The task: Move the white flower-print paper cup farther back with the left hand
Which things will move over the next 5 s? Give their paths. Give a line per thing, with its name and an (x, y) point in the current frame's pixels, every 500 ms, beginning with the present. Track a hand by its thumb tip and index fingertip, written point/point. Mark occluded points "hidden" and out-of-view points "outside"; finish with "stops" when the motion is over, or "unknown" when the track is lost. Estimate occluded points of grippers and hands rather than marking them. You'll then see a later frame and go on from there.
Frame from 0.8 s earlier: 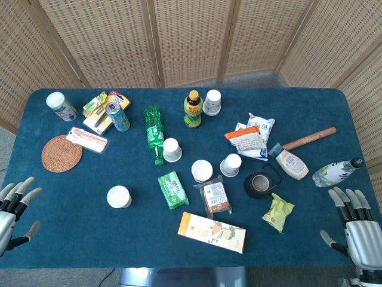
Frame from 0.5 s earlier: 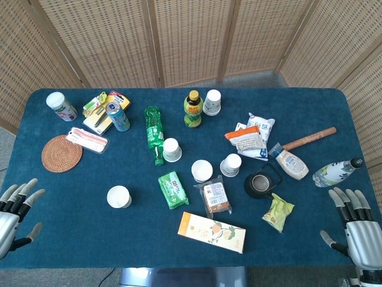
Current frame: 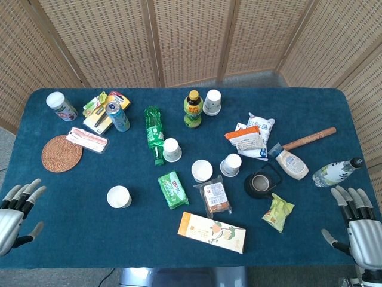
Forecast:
white flower-print paper cup: (119, 197) (119, 197) (119, 197) (119, 198) (109, 195) (98, 190) (112, 180) (116, 173) (116, 169) (116, 174) (110, 171)
left robot hand: (42, 223)/(45, 188) (72, 218)/(79, 184) (100, 213)/(109, 181) (114, 209)/(121, 182) (105, 204)/(111, 185) (95, 197)/(103, 181) (103, 195)/(114, 168) (102, 189)/(112, 159) (101, 183)/(109, 153) (110, 185)/(118, 158) (105, 181)/(113, 158)

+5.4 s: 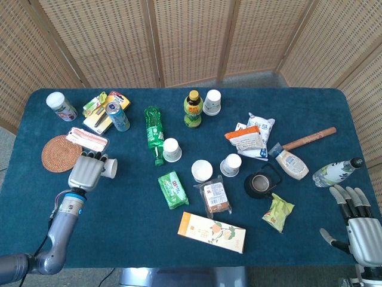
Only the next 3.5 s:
white flower-print paper cup: (104, 167) (98, 166) (101, 166) (104, 167) (109, 168) (114, 169) stops
left robot hand: (100, 178)/(107, 157) (100, 177)/(108, 159) (106, 178)/(116, 163) (109, 178)/(119, 162) (113, 178)/(122, 157) (108, 174)/(118, 147) (88, 173)/(96, 145) (72, 182)/(80, 151)

